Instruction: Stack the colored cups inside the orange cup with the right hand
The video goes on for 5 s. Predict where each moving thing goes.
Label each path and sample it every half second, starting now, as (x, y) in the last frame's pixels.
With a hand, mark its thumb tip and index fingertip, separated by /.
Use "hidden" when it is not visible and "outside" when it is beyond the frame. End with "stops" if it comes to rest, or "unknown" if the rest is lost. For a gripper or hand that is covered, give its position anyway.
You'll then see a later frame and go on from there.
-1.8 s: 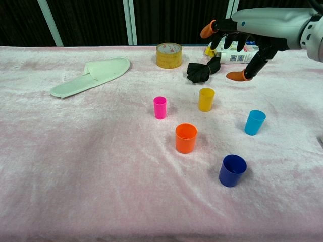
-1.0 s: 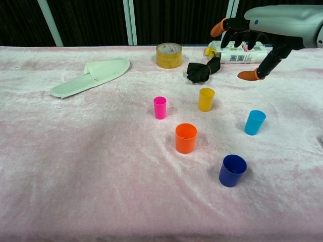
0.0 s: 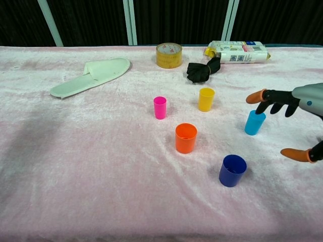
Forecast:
dark blue cup: (233, 170) (233, 170) (233, 170) (232, 171) (230, 162) (214, 122) (200, 116) (196, 121) (192, 122) (190, 124) (181, 132)
orange cup: (186, 138) (186, 138) (186, 138) (186, 138) (186, 138) (186, 138) (186, 138) (186, 138) (186, 138) (186, 138) (181, 133)
five-fingered robot hand: (282, 152)/(247, 101) (271, 174)/(237, 128) (255, 182)/(227, 146) (241, 187)/(220, 162) (234, 174)/(218, 154) (219, 133)/(203, 115) (204, 126)/(190, 109) (199, 131)/(186, 115) (196, 132)/(182, 116) (195, 133)/(176, 109) (198, 126)/(175, 93)

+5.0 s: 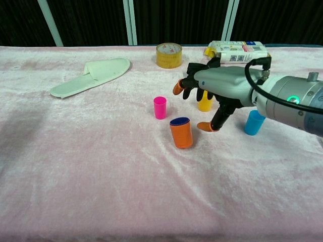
dark blue cup: (181, 132) (186, 136) stops
yellow cup: (206, 99) (206, 99) (206, 99) (206, 99) (206, 100) (205, 100) (202, 99) (199, 91) (201, 96) (203, 112) (195, 118)
orange cup: (181, 133) (186, 137) stops
five-fingered robot hand: (198, 126)/(175, 93) (201, 100)/(180, 69) (208, 84)/(192, 60) (214, 92)/(200, 73) (213, 100)/(201, 84) (210, 104)/(201, 92) (205, 101)/(199, 91) (203, 94)/(196, 82) (206, 98)/(196, 86) (208, 115)/(197, 102) (200, 121)/(189, 108)

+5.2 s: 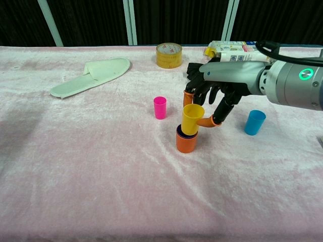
yellow cup: (192, 119) (191, 122) (192, 131) (188, 136) stops
light blue cup: (255, 123) (255, 123) (255, 123) (255, 123) (255, 123) (255, 123) (254, 123) (250, 121) (242, 110) (212, 106) (195, 115)
five-fingered robot hand: (197, 122)/(186, 109) (197, 125)/(186, 112) (205, 127)/(190, 108) (227, 119)/(204, 86) (266, 115)/(244, 84) (268, 124)/(249, 100) (260, 125)/(248, 110) (252, 122)/(243, 112) (245, 111)/(236, 101) (215, 106)/(205, 96) (197, 116)/(187, 104)

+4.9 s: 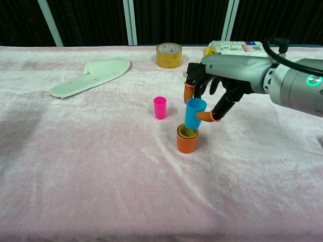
light blue cup: (195, 113) (195, 120) (194, 128) (191, 134) (189, 137) stops
pink cup: (160, 108) (160, 108) (160, 108) (160, 108) (160, 108) (160, 108) (160, 108) (160, 108) (159, 108) (166, 98) (194, 96)
five-fingered robot hand: (197, 115)/(187, 103) (197, 122)/(187, 109) (196, 130)/(186, 118) (198, 120)/(182, 93) (189, 110)/(173, 79) (172, 113)/(161, 92) (164, 111)/(156, 94) (160, 110)/(154, 99) (155, 111)/(151, 104) (163, 101)/(157, 93) (191, 99)/(183, 91)

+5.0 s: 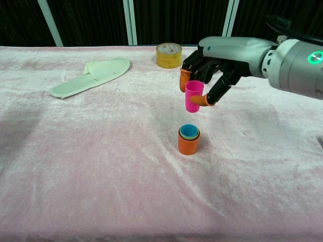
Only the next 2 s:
pink cup: (194, 96) (198, 110) (192, 115) (191, 119) (190, 130)
five-fingered robot hand: (191, 99)/(183, 91) (196, 113)/(187, 105) (190, 118)/(181, 110) (188, 122)/(180, 114) (189, 128)/(178, 116)

